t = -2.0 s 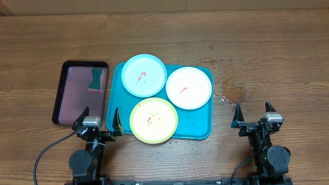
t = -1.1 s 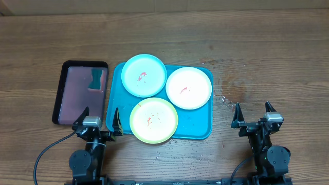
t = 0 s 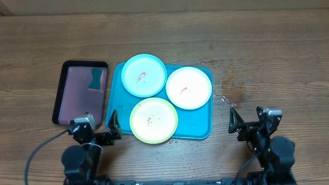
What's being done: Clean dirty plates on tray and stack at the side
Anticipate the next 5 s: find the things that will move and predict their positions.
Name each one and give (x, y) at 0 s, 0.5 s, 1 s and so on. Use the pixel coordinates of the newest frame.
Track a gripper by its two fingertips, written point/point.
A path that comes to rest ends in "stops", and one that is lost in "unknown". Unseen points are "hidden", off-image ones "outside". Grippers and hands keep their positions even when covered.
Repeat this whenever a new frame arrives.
robot's left gripper: (89, 113)/(115, 111) (88, 112)/(114, 106) (92, 111)/(117, 104) (91, 109)/(116, 102) (91, 109)/(116, 102) (91, 109)/(116, 102) (85, 109)/(112, 102) (84, 97)/(110, 92) (80, 72)/(103, 68) (88, 76)/(101, 74) (95, 79)/(96, 79)
robot's right gripper: (232, 108)/(258, 107) (222, 99)/(246, 98) (210, 111)/(223, 112) (212, 118)/(217, 119) (212, 119)/(213, 119) (213, 110)/(213, 110) (211, 105)/(220, 106) (184, 98)/(196, 98) (174, 107)/(186, 108) stops

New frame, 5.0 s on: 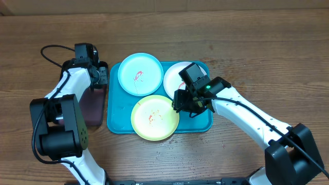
green and pink sponge: (96, 80) (91, 84) (88, 85) (86, 86) (89, 84) (90, 84) (90, 86) (90, 87) stops
robot's left gripper: (95, 79)/(96, 79) (88, 82)/(88, 82) (87, 86)/(87, 86) (85, 84)/(85, 84) (88, 83)/(88, 83) (89, 84)/(89, 84) (89, 85)/(89, 85) (89, 86)/(89, 86) stops
robot's right gripper: (174, 106)/(187, 108) (175, 106)/(187, 107) (175, 106)/(187, 107) (174, 106)/(186, 107) (175, 113)/(187, 114) (174, 119)/(181, 119) (176, 120)/(181, 120) (183, 121)/(191, 122) (188, 132)/(189, 132) (190, 145)/(191, 145) (187, 138)/(188, 138)

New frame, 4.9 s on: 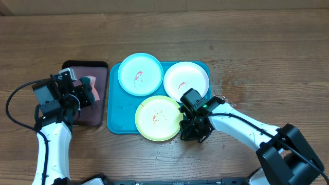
yellow plate: (159, 118) (159, 118) (159, 113) (159, 113) (159, 113) (159, 113) (159, 113) (158, 111) stops
teal tray: (160, 97) (160, 97) (158, 92) (158, 92) (158, 92) (158, 92) (158, 92) (159, 91) stops
light blue plate: (140, 75) (140, 75) (138, 71) (138, 71) (138, 71) (138, 71) (138, 71) (139, 69) (141, 67) stops
white plate: (186, 83) (186, 83) (184, 77) (184, 77) (184, 77) (184, 77) (184, 77) (185, 76) stops
robot's right gripper: (187, 139)/(188, 139) (187, 139)/(187, 139) (184, 132)/(184, 132) (168, 116)/(169, 116) (134, 136)/(134, 136) (129, 139)/(129, 139) (128, 133)/(128, 133) (127, 129)/(127, 129) (129, 126)/(129, 126) (164, 89)/(164, 89) (216, 95)/(216, 95)

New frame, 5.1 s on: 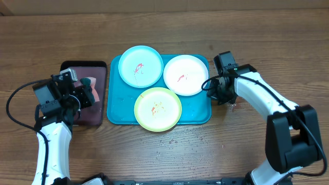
green and pink sponge: (90, 89) (90, 90) (90, 90) (90, 90) (90, 90) (90, 90) (90, 90) (93, 88) (112, 83) (142, 95) (162, 108)
robot's left gripper: (89, 89)/(89, 89) (89, 89)/(89, 89) (89, 89)/(89, 89) (89, 89)/(89, 89) (89, 89)/(89, 89) (89, 89)/(89, 89) (89, 89)/(89, 89) (88, 89)/(88, 89) (116, 78)/(116, 78) (147, 94)/(147, 94) (159, 108)/(159, 108)
robot's right gripper: (217, 98)/(217, 98) (215, 96)/(215, 96) (213, 96)/(213, 96) (210, 91)/(211, 91) (214, 104)/(215, 104) (205, 124)/(206, 124) (203, 126)/(203, 126) (195, 105)/(201, 105) (179, 100)/(185, 100) (176, 108)/(180, 108) (179, 109)/(180, 109)

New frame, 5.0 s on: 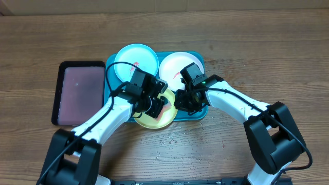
yellow plate: (154, 107) (153, 105) (153, 105) (154, 106) (153, 105) (155, 107) (155, 107) (155, 113) (157, 97) (159, 82) (160, 74)
green and pink sponge: (162, 108) (153, 104) (147, 96) (150, 93) (145, 92) (139, 86) (114, 84) (93, 84) (94, 86) (95, 88) (96, 89)
robot's left gripper: (159, 108)/(159, 108) (150, 103)/(150, 103) (151, 90)/(151, 90) (149, 95)/(149, 95) (138, 94)/(138, 94) (128, 81)/(129, 81) (110, 82)/(110, 82) (90, 82)/(90, 82) (90, 85)/(92, 85) (83, 88)/(99, 86) (84, 89)/(99, 87)
robot's right gripper: (179, 109)/(180, 109) (178, 108)/(179, 108) (178, 109)/(180, 109) (179, 109)/(180, 110) (178, 109)/(180, 109) (179, 110)/(181, 110) (178, 111)/(180, 111) (180, 112)/(180, 112) (192, 86)/(192, 86) (187, 79)/(187, 79) (183, 77)/(183, 77)

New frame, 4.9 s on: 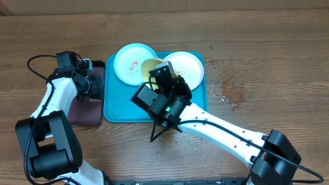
yellow plate: (159, 75) (162, 72) (163, 71) (163, 71) (163, 71) (163, 71) (163, 71) (163, 71) (162, 71) (189, 65) (218, 58)
robot's left gripper: (84, 89)/(99, 86) (85, 92)/(100, 90) (87, 94)/(100, 92) (94, 96)/(94, 96) (81, 92)/(97, 89) (89, 88)/(99, 86) (90, 83)/(95, 82) (88, 89)/(98, 87) (90, 86)/(96, 85) (93, 87)/(93, 87) (93, 88)/(93, 88)
robot's right gripper: (183, 78)/(183, 78) (185, 75)/(185, 75) (185, 75)/(185, 75) (185, 75)/(185, 75) (185, 75)/(185, 75) (185, 75)/(185, 75) (185, 75)/(185, 75) (185, 75)/(185, 75) (184, 75)/(184, 75) (193, 72)/(193, 72) (237, 67)/(237, 67)

